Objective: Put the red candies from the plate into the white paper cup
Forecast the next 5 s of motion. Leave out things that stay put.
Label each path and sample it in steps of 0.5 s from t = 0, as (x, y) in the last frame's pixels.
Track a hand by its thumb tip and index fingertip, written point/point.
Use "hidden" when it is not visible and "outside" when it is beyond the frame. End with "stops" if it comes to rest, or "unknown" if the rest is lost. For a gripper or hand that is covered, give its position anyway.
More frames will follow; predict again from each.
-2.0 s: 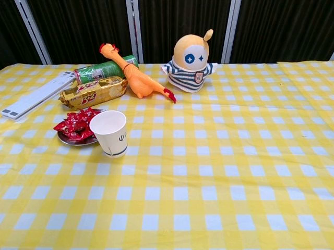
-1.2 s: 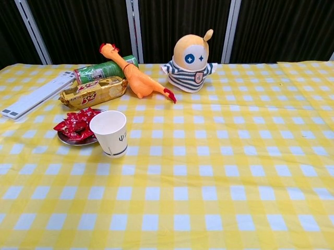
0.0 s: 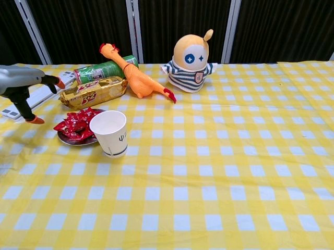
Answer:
red wrapped candy: (80, 126) (80, 126) (80, 126) (82, 124) (82, 124) (82, 112) (79, 98) (83, 89) (103, 98) (105, 115) (112, 134)
left robot hand: (43, 122)/(64, 87) (72, 133)/(90, 105) (74, 137)/(91, 111) (75, 137)/(90, 117) (81, 132)/(89, 119) (84, 120)/(88, 109) (81, 105)/(84, 97) (86, 97)/(89, 89) (106, 106)/(109, 98) (107, 122)/(110, 115) (107, 124)/(117, 112)

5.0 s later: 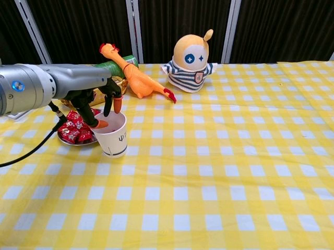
red wrapped candy: (91, 115) (91, 115) (91, 115) (91, 115) (91, 116) (89, 118) (85, 120) (82, 112) (77, 99) (90, 92) (107, 99)
left robot hand: (107, 124)/(117, 112) (86, 114)/(103, 85) (75, 126)/(94, 96) (75, 137)/(93, 109) (82, 139)/(98, 114) (85, 138)/(97, 119) (85, 132)/(92, 121) (85, 121)/(89, 113) (81, 107)/(83, 101) (95, 101)/(97, 95) (112, 109)/(114, 103)

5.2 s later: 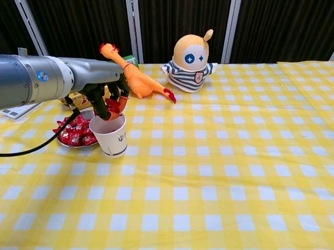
red wrapped candy: (113, 106) (112, 125) (112, 130) stops
red wrapped candy: (74, 140) (74, 140) (74, 140) (74, 140) (74, 140) (75, 139) (78, 139) (82, 136) (85, 130) (84, 119) (86, 106)
red wrapped candy: (80, 128) (80, 128) (80, 128) (80, 128) (80, 128) (80, 128) (80, 128) (80, 126) (78, 121) (76, 109) (77, 95)
left robot hand: (118, 115)/(121, 110) (116, 123)/(120, 115) (105, 112)/(116, 95) (83, 112)/(101, 87) (65, 131)/(82, 105) (68, 139)/(83, 116) (73, 141)/(88, 120) (77, 138)/(89, 123) (80, 130)/(86, 123) (79, 119)/(82, 111) (81, 106)/(85, 98)

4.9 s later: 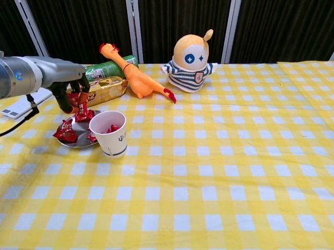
red wrapped candy: (82, 110) (98, 91) (105, 108) (103, 125) (101, 129) stops
red wrapped candy: (74, 99) (88, 79) (95, 94) (101, 105) (109, 113) (114, 123) stops
left robot hand: (78, 110)/(81, 102) (94, 91)/(97, 83) (101, 107)/(104, 100) (103, 118)/(107, 111) (107, 117)/(115, 109) (100, 115)/(112, 102) (76, 115)/(91, 96) (76, 133)/(91, 113) (81, 134)/(97, 111) (86, 140)/(100, 116) (85, 141)/(95, 121)

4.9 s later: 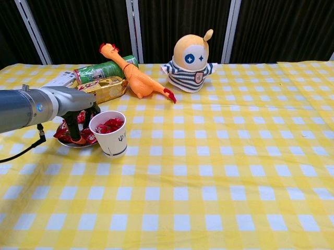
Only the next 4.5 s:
red wrapped candy: (65, 136) (65, 136) (65, 135) (65, 136) (74, 136) (82, 125) (92, 101) (109, 105) (112, 118) (113, 120)
left robot hand: (85, 142)/(95, 122) (82, 137)/(92, 118) (79, 142)/(90, 124) (75, 144)/(85, 129) (72, 141)/(75, 131) (77, 129)/(79, 120) (86, 105)/(88, 95) (104, 109)/(106, 99) (106, 122)/(111, 111) (102, 124)/(109, 112)

